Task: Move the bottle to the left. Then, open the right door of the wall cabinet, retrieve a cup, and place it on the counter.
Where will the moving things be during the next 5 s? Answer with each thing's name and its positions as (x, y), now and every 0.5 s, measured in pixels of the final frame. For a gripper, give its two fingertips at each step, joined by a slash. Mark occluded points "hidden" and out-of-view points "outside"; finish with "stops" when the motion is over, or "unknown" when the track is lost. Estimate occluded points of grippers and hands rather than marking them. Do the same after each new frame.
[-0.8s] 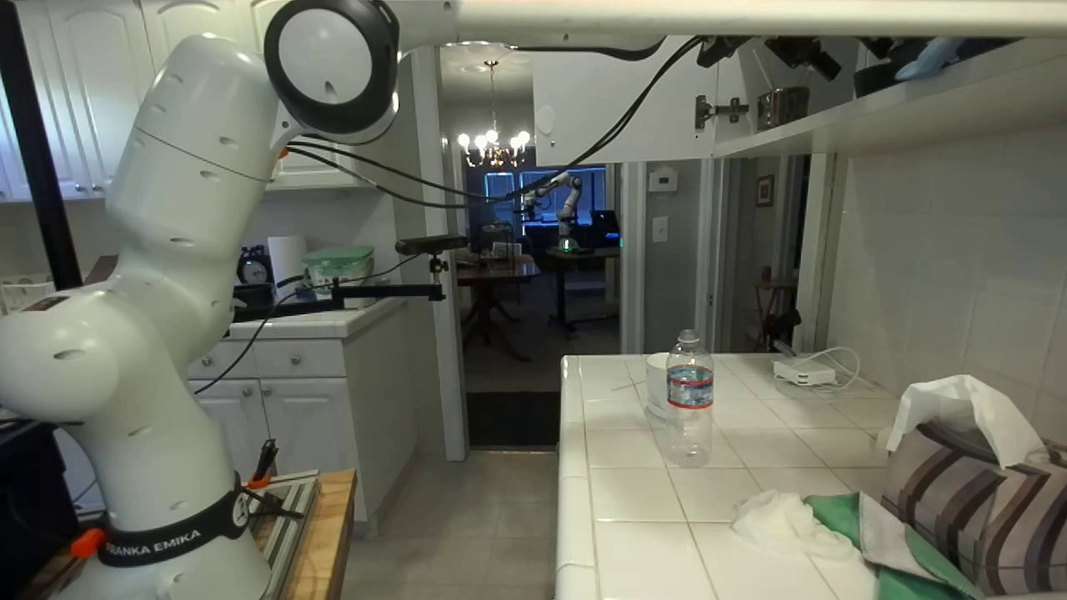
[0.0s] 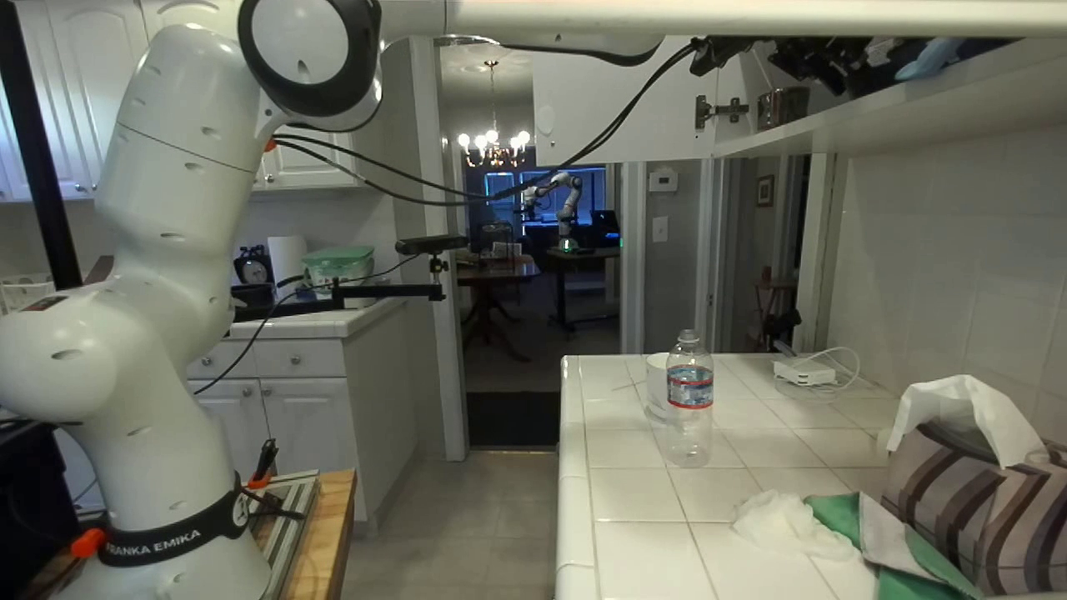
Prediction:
black measuring cup: (884, 77) (852, 75) (735, 72) (649, 139) (702, 267) (721, 388) (732, 452) (742, 502) (715, 534) (691, 546) (682, 551)
gripper: (874, 79)/(848, 88) (843, 70)/(842, 71) (712, 67)/(711, 67) (629, 123)/(629, 122) (688, 239)/(688, 238) (716, 353)/(716, 352) (726, 429)/(726, 428) (748, 469)/(748, 469) (723, 492)/(724, 491) (689, 524)/(690, 522) (754, 525)/(769, 499)

